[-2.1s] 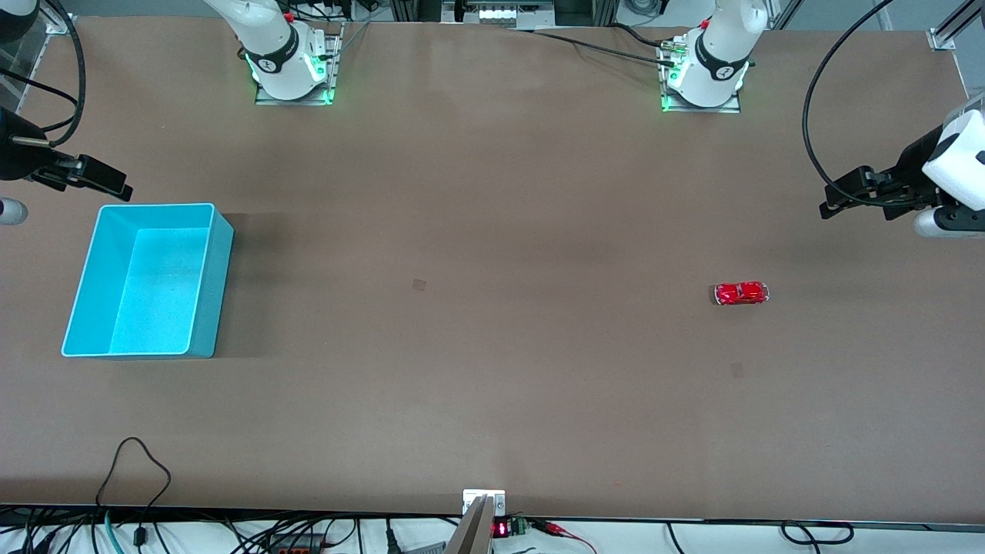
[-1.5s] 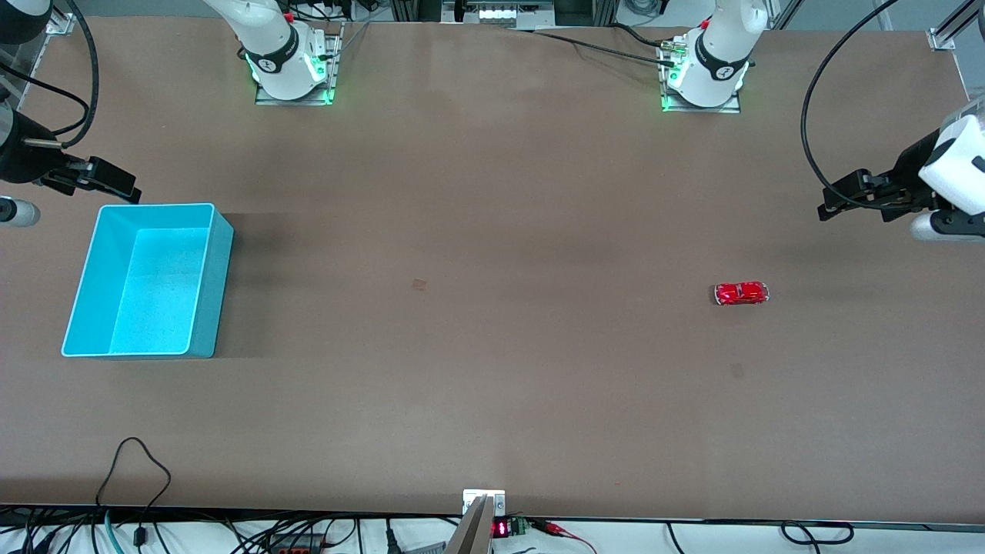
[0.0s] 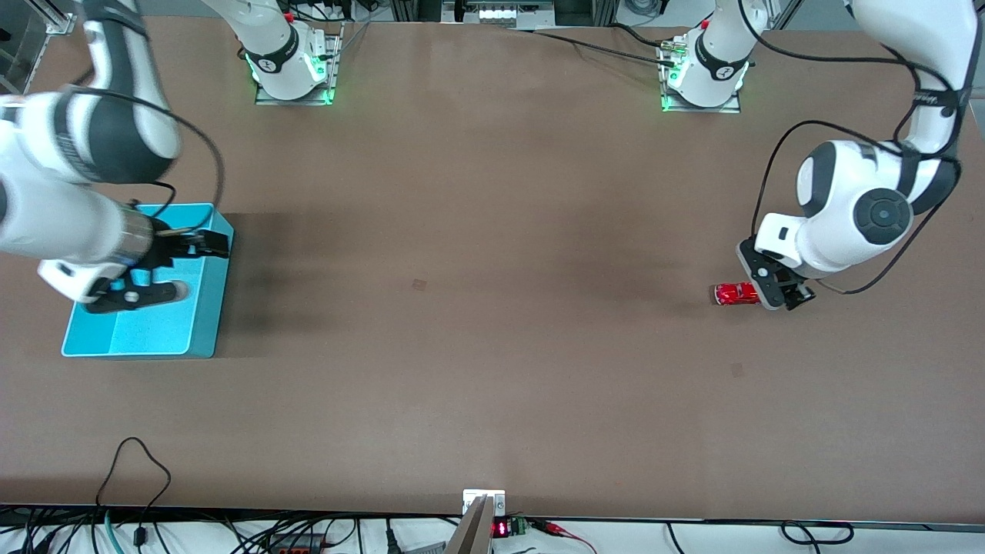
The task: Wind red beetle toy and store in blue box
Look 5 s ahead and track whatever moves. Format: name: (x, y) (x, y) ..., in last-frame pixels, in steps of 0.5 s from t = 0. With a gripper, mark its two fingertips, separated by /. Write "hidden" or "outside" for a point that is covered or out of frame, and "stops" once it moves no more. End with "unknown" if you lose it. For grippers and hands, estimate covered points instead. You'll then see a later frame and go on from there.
red beetle toy car: (740, 292) (740, 292) (740, 292) (740, 292) (740, 292) (740, 292) (740, 292) (751, 290) (772, 288) (790, 286) (731, 283)
robot's left gripper: (753, 257)/(774, 296) (749, 268)/(762, 307) (748, 274)/(757, 312) (743, 272)/(751, 309) (742, 283)/(746, 301) (742, 283)/(746, 300) (742, 282)/(745, 300) (743, 282)/(746, 299) (778, 279)/(781, 297) (799, 277)/(800, 296) (784, 259)/(777, 302)
robot's right gripper: (171, 261)/(222, 252) (204, 280)/(255, 265) (201, 282)/(251, 267) (203, 281)/(250, 259) (199, 281)/(246, 258) (182, 285)/(224, 254) (172, 269)/(207, 234) (192, 269)/(223, 233) (217, 271)/(246, 236) (214, 281)/(235, 243) (219, 295)/(238, 257)

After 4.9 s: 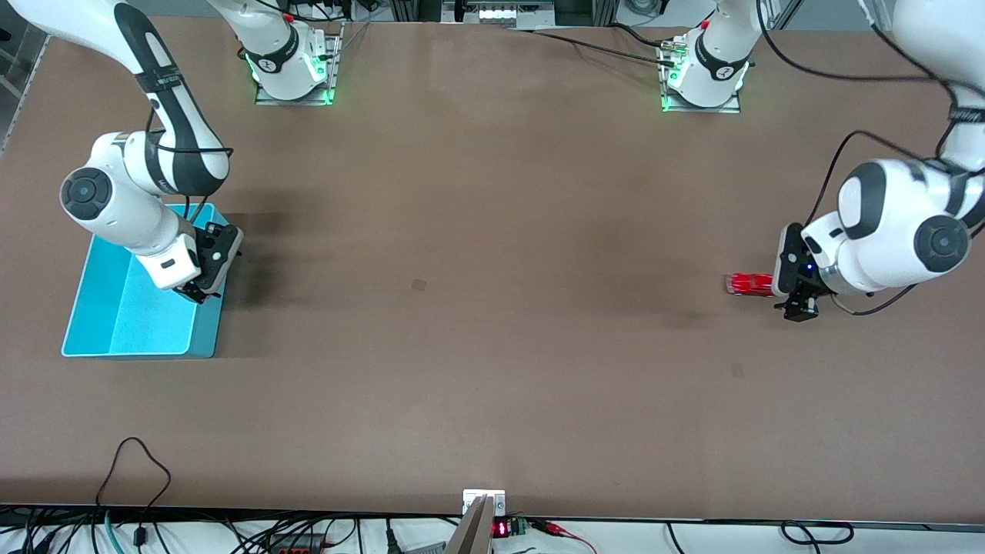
red beetle toy car: (753, 285) (603, 274) (457, 263) (342, 254) (271, 249) (256, 248) (256, 248) (256, 248) (256, 245) (233, 245) (190, 247)
robot's left gripper: (785, 264)/(778, 305) (751, 234)/(748, 282) (724, 243)/(748, 288) (758, 267)/(804, 295) (795, 282)/(850, 301) (821, 278)/(879, 282) (840, 279)/(900, 282) (831, 274)/(890, 277) (847, 253)/(904, 251) (838, 242)/(895, 237) (837, 237)/(895, 235)
robot's right gripper: (216, 295)/(235, 256) (227, 296)/(245, 258) (232, 296)/(248, 257) (230, 282)/(245, 243) (249, 253)/(262, 216) (256, 243)/(270, 208) (250, 252)/(265, 217) (253, 257)/(267, 223) (255, 257)/(268, 225) (255, 255)/(263, 238) (230, 267)/(247, 251)

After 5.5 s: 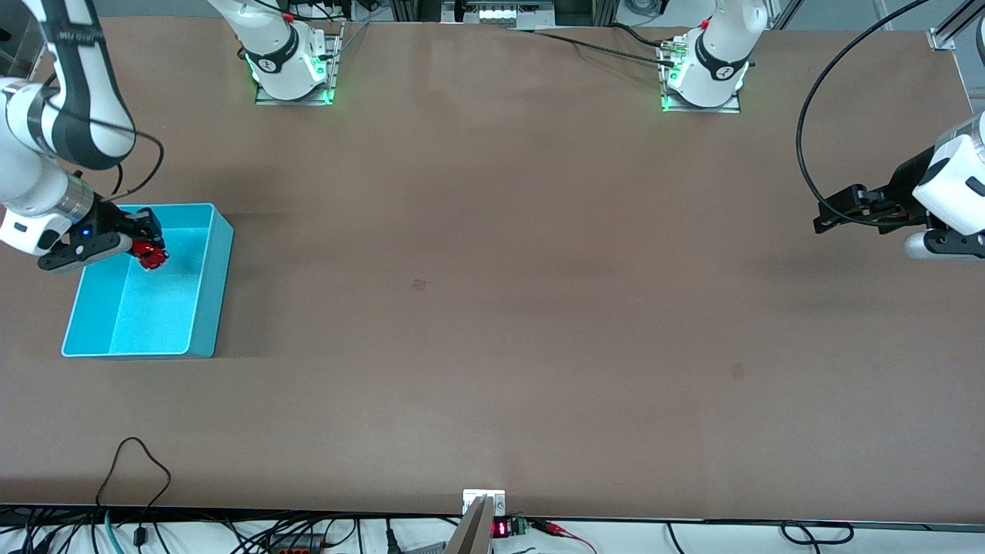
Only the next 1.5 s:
red beetle toy car: (148, 249) (156, 254) (165, 260) (174, 265)
robot's right gripper: (139, 253)/(161, 246) (166, 272)/(185, 270) (150, 270)/(178, 268) (102, 237)/(151, 231)

